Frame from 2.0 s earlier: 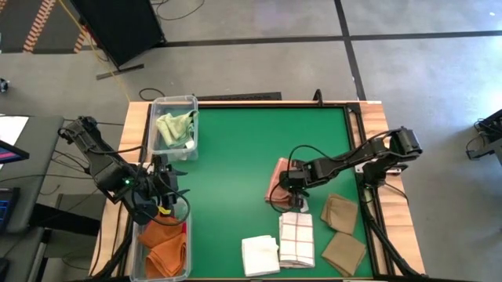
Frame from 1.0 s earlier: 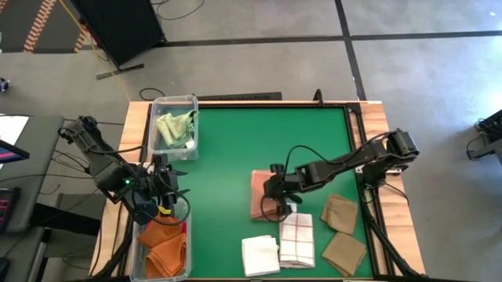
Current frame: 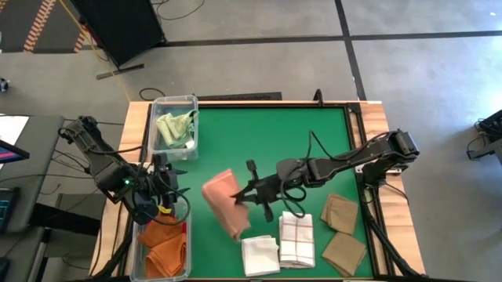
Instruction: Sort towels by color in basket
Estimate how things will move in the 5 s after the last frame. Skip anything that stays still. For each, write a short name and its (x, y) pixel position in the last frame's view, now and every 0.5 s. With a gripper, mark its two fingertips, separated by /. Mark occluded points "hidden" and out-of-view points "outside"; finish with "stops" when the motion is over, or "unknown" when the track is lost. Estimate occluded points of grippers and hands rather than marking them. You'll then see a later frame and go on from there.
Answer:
pink towel: (226, 204) (219, 214) (192, 233) (178, 232) (178, 232) (179, 231) (180, 230) (181, 229) (182, 228) (176, 228) (169, 232)
robot's left gripper: (188, 174)/(190, 188) (188, 169)/(190, 183) (176, 160)/(180, 174) (176, 161)/(179, 174) (176, 160)/(180, 173) (180, 166)/(183, 179) (181, 203)/(177, 219) (175, 221)/(171, 241) (177, 216)/(176, 229) (165, 231)/(164, 233) (161, 241)/(161, 242)
robot's right gripper: (232, 202)/(231, 199) (221, 215)/(220, 212) (194, 231)/(192, 228) (177, 227)/(175, 224) (177, 224)/(175, 222) (178, 221)/(175, 216) (182, 223)/(174, 209) (182, 219)/(175, 205) (184, 219)/(177, 205) (203, 207)/(197, 194) (244, 198)/(238, 185)

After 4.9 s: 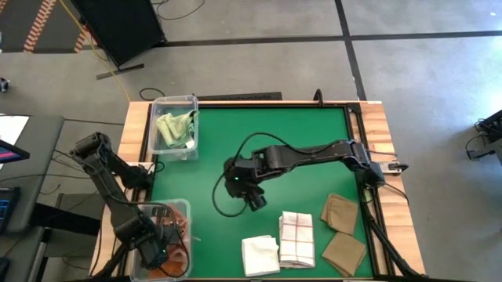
white towel with red stripes: (296, 240) (296, 240) (296, 240) (296, 240) (297, 240) (296, 239) (278, 209) (252, 189) (228, 168) (210, 147) (191, 128)
robot's left gripper: (162, 240)/(162, 242) (161, 239)/(160, 241) (165, 232)/(163, 244) (165, 233)/(162, 248) (168, 229)/(165, 245) (167, 221)/(165, 237) (177, 213)/(176, 229) (185, 204)/(186, 220) (185, 197)/(187, 212) stops
robot's right gripper: (238, 198)/(232, 185) (261, 215)/(254, 202) (275, 240)/(269, 227) (300, 239)/(296, 225) (300, 237)/(298, 226) (297, 230)/(296, 229) (284, 199)/(284, 197) (253, 180)/(253, 178) (234, 159)/(234, 158) (216, 133)/(216, 131) (198, 115)/(198, 114)

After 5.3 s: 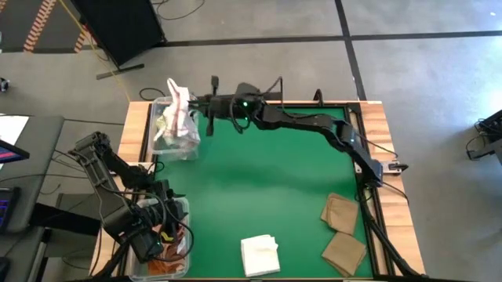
white towel with red stripes: (178, 120) (180, 128) (179, 131) (173, 133) stops
robot's left gripper: (185, 197)/(187, 212) (180, 195)/(184, 210) (180, 195)/(184, 210) (186, 187)/(190, 201) (191, 167)/(195, 180) (189, 146)/(193, 157) (182, 130)/(186, 141) (179, 129)/(183, 139) (179, 135)/(183, 144) (177, 129)/(181, 137) (189, 130)/(193, 140)
robot's right gripper: (185, 102)/(185, 100) (182, 111)/(182, 110) (186, 121)/(187, 114) (190, 123)/(190, 110) (214, 110)/(215, 97) (249, 117)/(248, 102) (284, 147)/(282, 131) (298, 169)/(295, 152) (303, 182)/(298, 165) (298, 190)/(294, 173) (289, 213)/(283, 198)

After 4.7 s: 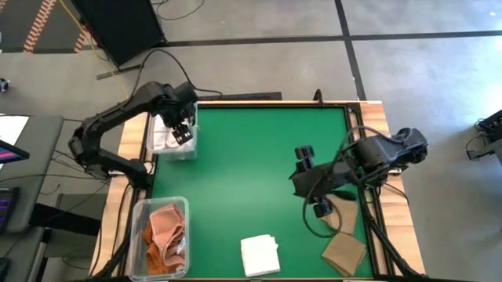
plain white towel: (260, 255) (260, 255) (260, 255) (260, 255) (259, 255) (257, 244) (256, 216) (256, 187) (242, 154) (229, 139) (210, 130)
robot's left gripper: (178, 125)/(182, 134) (199, 143)/(201, 154) (216, 177)/(216, 189) (223, 199)/(222, 210) (230, 208)/(229, 220) (234, 211)/(233, 223) (237, 212)/(235, 224) (235, 220)/(232, 231) (233, 226)/(230, 238) (233, 238)/(230, 251) (217, 215)/(218, 228)
robot's right gripper: (294, 195)/(289, 179) (286, 227)/(281, 212) (279, 255)/(273, 241) (274, 256)/(267, 243) (267, 250)/(260, 236) (264, 240)/(262, 237) (262, 226)/(261, 225) (263, 182)/(263, 181) (250, 150)/(250, 148) (238, 127)/(239, 126) (229, 108)/(229, 106)

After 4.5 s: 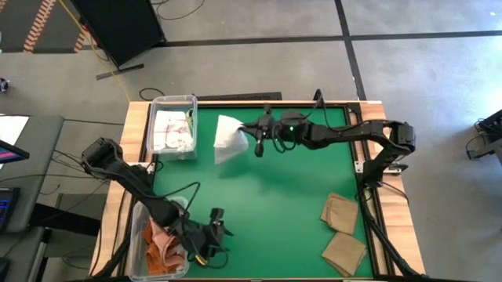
plain white towel: (229, 139) (210, 130) (190, 121) (184, 125) (186, 136) (187, 143) (206, 144) (213, 147) (204, 149) (196, 149) (188, 149)
robot's left gripper: (233, 238)/(230, 251) (217, 215)/(218, 228) (190, 193)/(195, 205) (184, 198)/(189, 210) (186, 197)/(191, 210) (193, 180)/(198, 192) (194, 168)/(199, 179) (173, 142)/(185, 157) (172, 138)/(181, 152) (169, 133)/(178, 146) (165, 128)/(173, 139)
robot's right gripper: (238, 127)/(239, 126) (229, 108)/(229, 106) (199, 99)/(200, 97) (184, 115)/(184, 113) (187, 126)/(187, 124) (188, 127)/(187, 125) (205, 127)/(204, 125) (215, 133)/(214, 131) (204, 130)/(203, 128) (197, 132)/(196, 130) (191, 134)/(190, 131)

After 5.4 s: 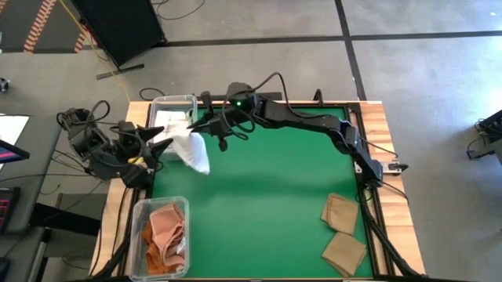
plain white towel: (188, 148) (180, 146) (177, 138) (175, 131) (172, 125) (174, 125) (178, 128) (177, 130) (177, 130) (179, 127) (179, 125)
robot's left gripper: (166, 129)/(174, 140) (168, 131)/(175, 141) (173, 136)/(174, 137) (166, 123)/(166, 123) (158, 108)/(158, 108) (161, 110)/(161, 110) (169, 125)/(169, 125) (177, 131)/(177, 131) (185, 139)/(185, 139) (179, 129)/(184, 134) (186, 121)/(193, 129)
robot's right gripper: (189, 130)/(188, 127) (182, 128)/(181, 126) (183, 127)/(182, 124) (193, 120)/(192, 110) (210, 123)/(210, 111) (221, 141)/(219, 130) (249, 169)/(245, 158) (254, 188)/(248, 177) (256, 196)/(250, 186) (260, 200)/(254, 189) (274, 192)/(269, 179)

